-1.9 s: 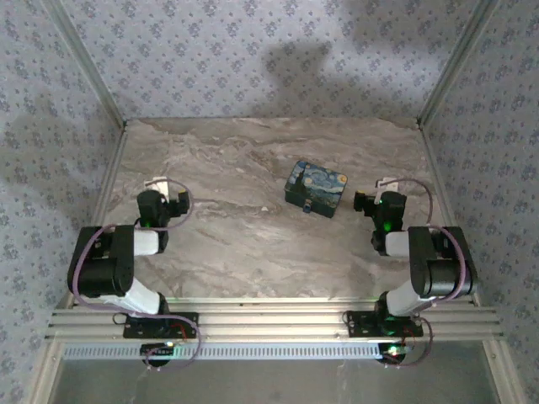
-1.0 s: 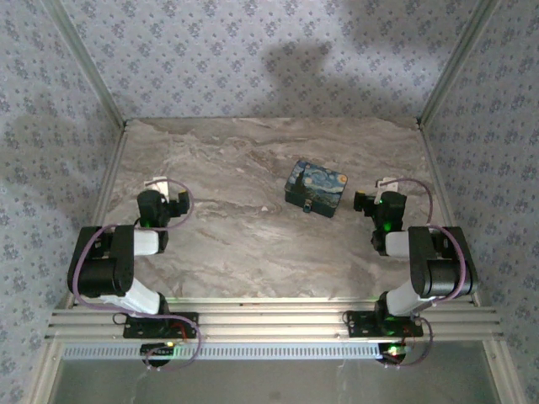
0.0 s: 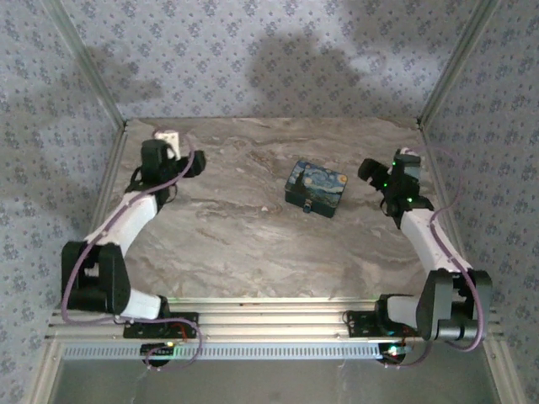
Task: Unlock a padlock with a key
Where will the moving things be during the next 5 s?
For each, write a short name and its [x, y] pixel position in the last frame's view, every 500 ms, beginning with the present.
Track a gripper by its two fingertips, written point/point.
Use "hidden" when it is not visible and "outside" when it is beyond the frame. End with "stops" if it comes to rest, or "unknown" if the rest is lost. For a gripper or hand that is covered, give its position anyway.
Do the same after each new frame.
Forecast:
blue Starry Night tin box with lock: [316, 189] [309, 186] [292, 181] [267, 173] stops
small silver key: hidden hidden [194, 155] hidden [194, 155] [194, 155] [194, 155] [194, 155] [200, 175] [206, 178] hidden
robot's left gripper: [180, 156]/[201, 153] [271, 166]/[285, 166] [267, 172]/[279, 169] [242, 165]/[253, 159] [173, 146]/[188, 138] [185, 147]/[194, 143] [188, 150]/[196, 146] [192, 150]/[194, 149] [200, 168]/[201, 168] [205, 175]/[206, 175] [244, 186]/[244, 186]
robot's right gripper: [368, 166]/[393, 178] [328, 183]/[348, 194] [301, 167]/[318, 173] [277, 157]/[294, 164] [297, 143]/[318, 152] [295, 165]/[318, 171] [295, 166]/[317, 172] [296, 169]/[319, 174] [299, 174]/[321, 181] [303, 194]/[324, 201] [285, 187]/[300, 191]

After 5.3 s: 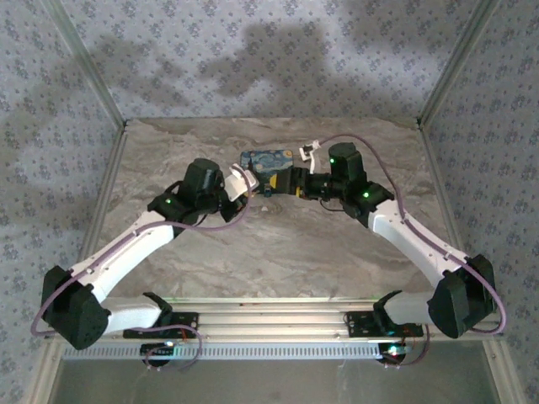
small silver key: hidden [245, 197] [240, 196] [240, 196] [240, 194] [239, 193] hidden [259, 189] [254, 188] [248, 188] [251, 193]
robot's left gripper: [250, 194]/[250, 194] [232, 193]/[232, 193] [236, 195]/[236, 195] [238, 195]/[238, 195] [237, 194]/[237, 194] [231, 191]/[243, 200] [199, 184]/[226, 188] [228, 191]/[241, 203] [249, 189]/[252, 199] [255, 191]/[256, 197] [256, 192]/[256, 192]
robot's right gripper: [271, 181]/[281, 183] [245, 180]/[259, 180] [238, 181]/[250, 179] [239, 183]/[246, 182] [237, 186]/[237, 186] [242, 185]/[242, 185] [268, 184]/[268, 184] [265, 183]/[265, 183] [251, 184]/[251, 184] stops

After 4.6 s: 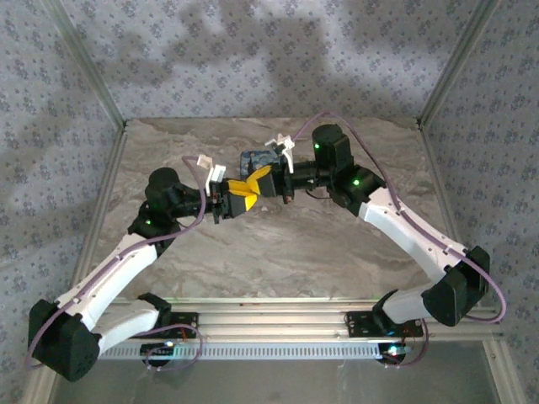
small silver key: [248, 189] [252, 194] [245, 189] [243, 190] [242, 191] [242, 193] [240, 186] stops
robot's left gripper: [254, 189]/[256, 196] [255, 191]/[255, 191] [244, 184]/[244, 184] [249, 187]/[249, 187] [246, 185]/[246, 185] [243, 183]/[243, 183] [242, 187]/[242, 187] [219, 183]/[231, 196] [238, 182]/[241, 189] [242, 181]/[244, 187] [244, 184]/[245, 189]
robot's right gripper: [248, 182]/[249, 182] [248, 184]/[249, 180] [277, 184]/[288, 178] [253, 179]/[257, 176] [247, 175]/[251, 172] [242, 170]/[246, 168] [236, 173]/[236, 173] [244, 171]/[244, 171] [242, 174]/[242, 174] [239, 174]/[239, 174] [237, 175]/[237, 175]

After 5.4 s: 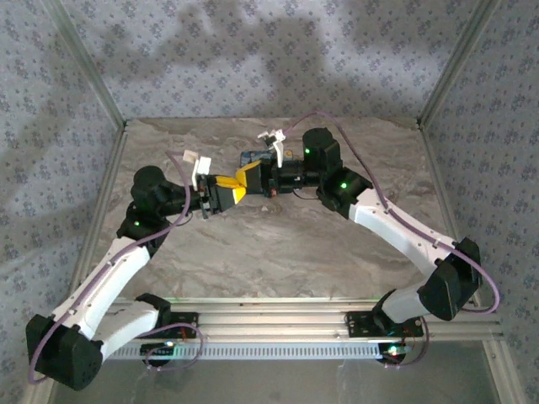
blue Starry Night tin box with lock: [267, 173] [267, 173] [267, 173] [267, 173] [267, 173] [270, 177] [274, 183] [279, 190] stops
small silver key: [239, 183] [242, 184] [237, 190] [229, 188] [218, 181] [217, 183] [223, 192] [229, 200] [229, 215] [231, 228] [240, 230]
robot's left gripper: [243, 184]/[245, 189] [243, 186]/[243, 186] [236, 191]/[236, 191] [225, 209]/[225, 209] [214, 193]/[214, 193] [223, 167]/[223, 167] [247, 178]/[247, 178] [236, 201]/[236, 201] [231, 216]/[231, 216] [233, 226]/[233, 226] [236, 228]/[236, 228]
robot's right gripper: [237, 174]/[237, 174] [237, 174]/[237, 174] [238, 173]/[244, 168] [262, 182]/[278, 181] [284, 182]/[300, 185] [289, 165]/[300, 168] [296, 175]/[302, 177] [300, 193]/[318, 195] [271, 219]/[287, 218] [275, 212]/[287, 212] [278, 212]/[282, 212]

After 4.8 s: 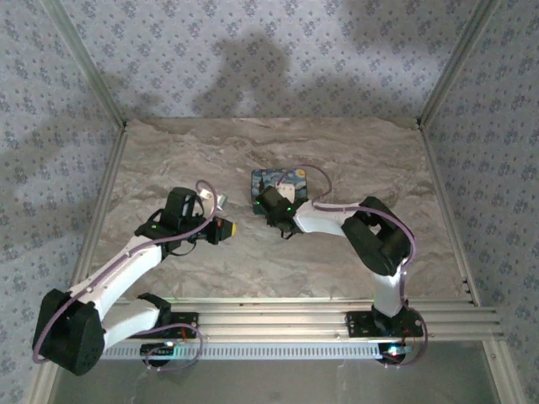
blue Starry Night tin box with lock: [279, 192] [279, 192] [267, 197] [263, 196] [264, 195] [267, 195] [273, 192] [279, 190] stops
small silver key: [236, 229] [245, 231] [259, 229] [261, 231] [264, 221] [263, 218] [266, 217] [266, 216] [266, 215] [270, 210] [271, 209]
robot's left gripper: [235, 227]/[235, 227] [243, 233]/[243, 233] [257, 232]/[257, 232] [260, 231]/[260, 231] [263, 223]/[263, 223] [263, 221]/[263, 221] [265, 217]/[265, 217] [265, 220]/[265, 220] [264, 219]/[264, 219] [268, 211]/[268, 211] [269, 210]/[269, 210]
robot's right gripper: [276, 213]/[285, 213] [278, 213]/[282, 213] [270, 215]/[274, 215] [265, 213]/[269, 214] [264, 213]/[268, 214] [268, 211]/[272, 212] [267, 208]/[270, 209] [269, 204]/[273, 205] [272, 200]/[275, 202] stops

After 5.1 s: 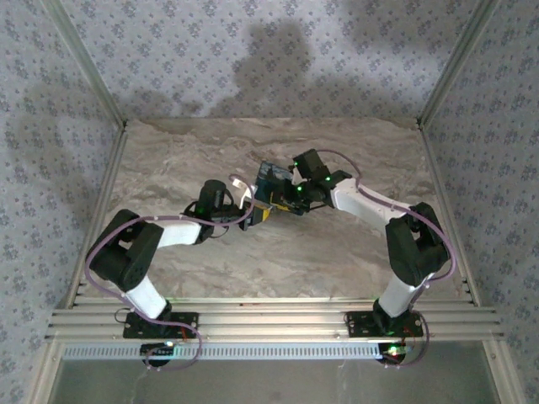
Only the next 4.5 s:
small silver key: [271, 209] [253, 229] [242, 223] [243, 216] [246, 211] [246, 205] [249, 201] [251, 190] [254, 187] [257, 188]
robot's left gripper: [268, 211]/[268, 211] [251, 232]/[251, 232] [241, 225]/[241, 225] [240, 217]/[240, 217] [244, 212]/[244, 212] [245, 204]/[245, 204] [248, 203]/[249, 204] [244, 187]/[248, 189] [252, 188]/[255, 188] [255, 189]/[256, 189]
robot's right gripper: [273, 202]/[277, 203] [275, 217]/[279, 217] [268, 212]/[284, 214] [255, 196]/[268, 197] [242, 199]/[249, 200] [243, 197]/[243, 197] [248, 196]/[248, 196] [259, 189]/[259, 189] [258, 184]/[258, 184] [257, 181]/[257, 181]

